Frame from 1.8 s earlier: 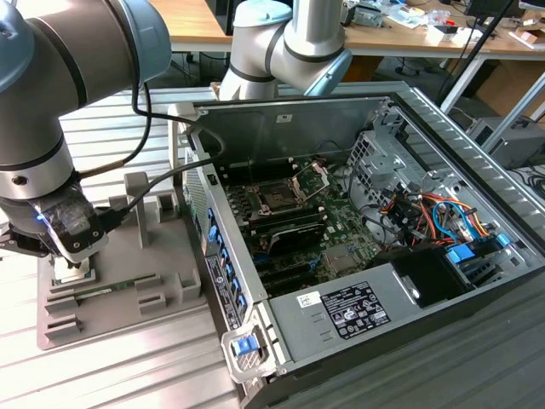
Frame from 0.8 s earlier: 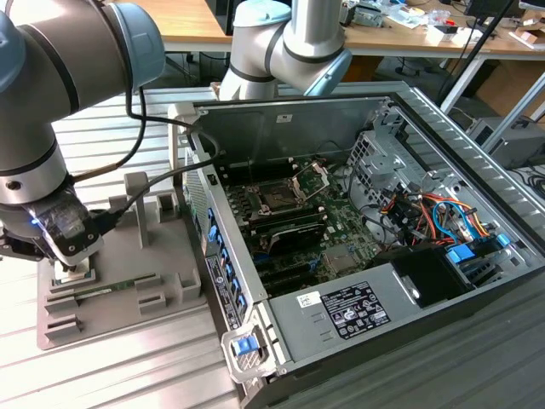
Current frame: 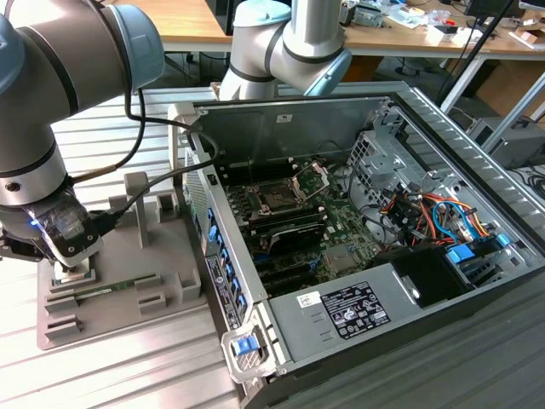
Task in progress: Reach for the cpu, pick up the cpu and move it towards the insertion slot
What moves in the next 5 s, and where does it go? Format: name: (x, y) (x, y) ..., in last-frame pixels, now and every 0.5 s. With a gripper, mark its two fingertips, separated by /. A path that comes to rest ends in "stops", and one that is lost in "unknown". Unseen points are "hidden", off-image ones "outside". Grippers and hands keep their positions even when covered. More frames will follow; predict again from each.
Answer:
gripper: (68, 262)/(68, 262) (68, 262)/(68, 262) (73, 261)/(63, 264) (83, 258)/(53, 266) (90, 256)/(44, 266) (90, 256)/(44, 266) (90, 256)/(45, 267) (90, 258)/(46, 268) stops

